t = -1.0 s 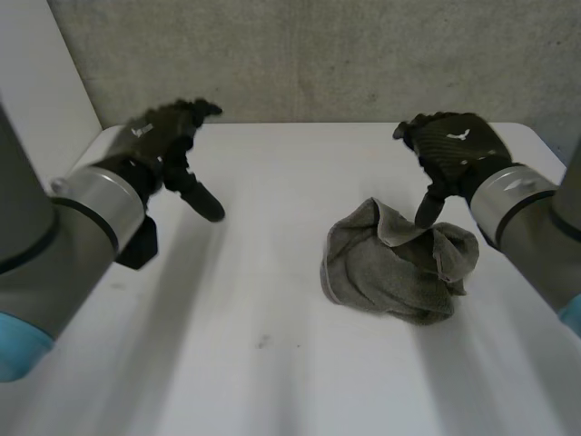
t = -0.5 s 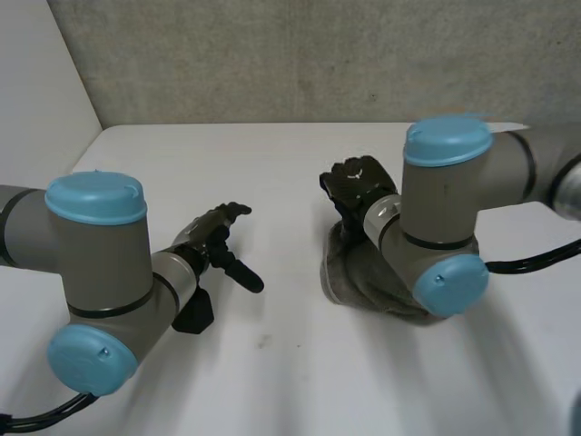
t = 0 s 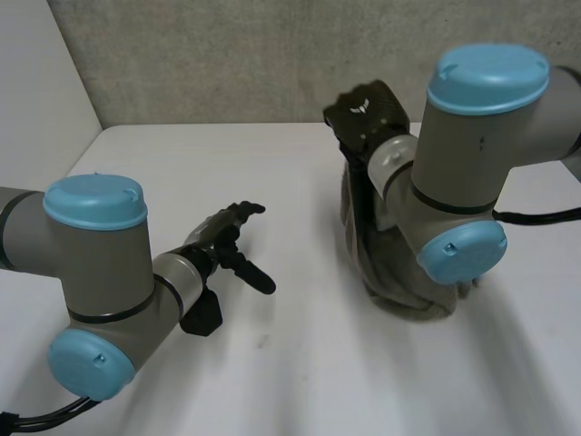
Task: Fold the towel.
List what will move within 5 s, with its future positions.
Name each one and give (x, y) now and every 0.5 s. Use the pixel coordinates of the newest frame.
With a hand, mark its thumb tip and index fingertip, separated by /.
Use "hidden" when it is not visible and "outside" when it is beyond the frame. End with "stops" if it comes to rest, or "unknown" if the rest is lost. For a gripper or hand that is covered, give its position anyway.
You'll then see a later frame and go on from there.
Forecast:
gray towel: (401, 247) (334, 178) (333, 177) (376, 217) (391, 217) (397, 223) (390, 217) (361, 182) (371, 230) (387, 271) (388, 271)
left robot hand: (271, 289)/(263, 209) (268, 273)/(255, 195) (275, 267)/(264, 191) (308, 282)/(306, 212) (346, 322)/(346, 256) (345, 324)/(344, 281) (284, 251)/(286, 236) (156, 119)/(164, 104) (167, 174)/(182, 126) (235, 276)/(254, 217) (250, 295)/(269, 251)
right robot hand: (354, 169)/(342, 148) outside outside (446, 109)/(436, 88) (482, 129)/(473, 109) (488, 137)/(478, 116) (507, 122)/(496, 100) (552, 83)/(541, 60) (512, 136)/(500, 116) (478, 179)/(464, 160) (477, 182)/(464, 162)

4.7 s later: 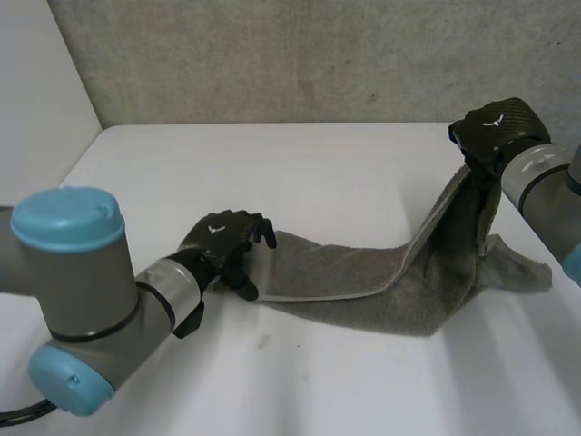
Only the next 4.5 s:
gray towel: (389, 271) (387, 272) (377, 246) (354, 181) (340, 186) (328, 209) (316, 232) (315, 234) (318, 232) (320, 231)
left robot hand: (252, 295)/(272, 245) (248, 295)/(267, 254) (216, 255)/(232, 223) (142, 158)/(154, 129) (141, 180)/(153, 147) (158, 232)/(172, 193) (175, 285)/(191, 239) (182, 283)/(197, 243) (187, 268)/(200, 236) (191, 259)/(202, 232)
right robot hand: (480, 177)/(467, 157) (475, 184)/(462, 166) (496, 168)/(481, 144) (555, 117)/(538, 77) (534, 155)/(514, 114) (492, 216)/(470, 177) (450, 276)/(426, 241) (448, 286)/(425, 252) (456, 285)/(435, 249) (461, 283)/(441, 248)

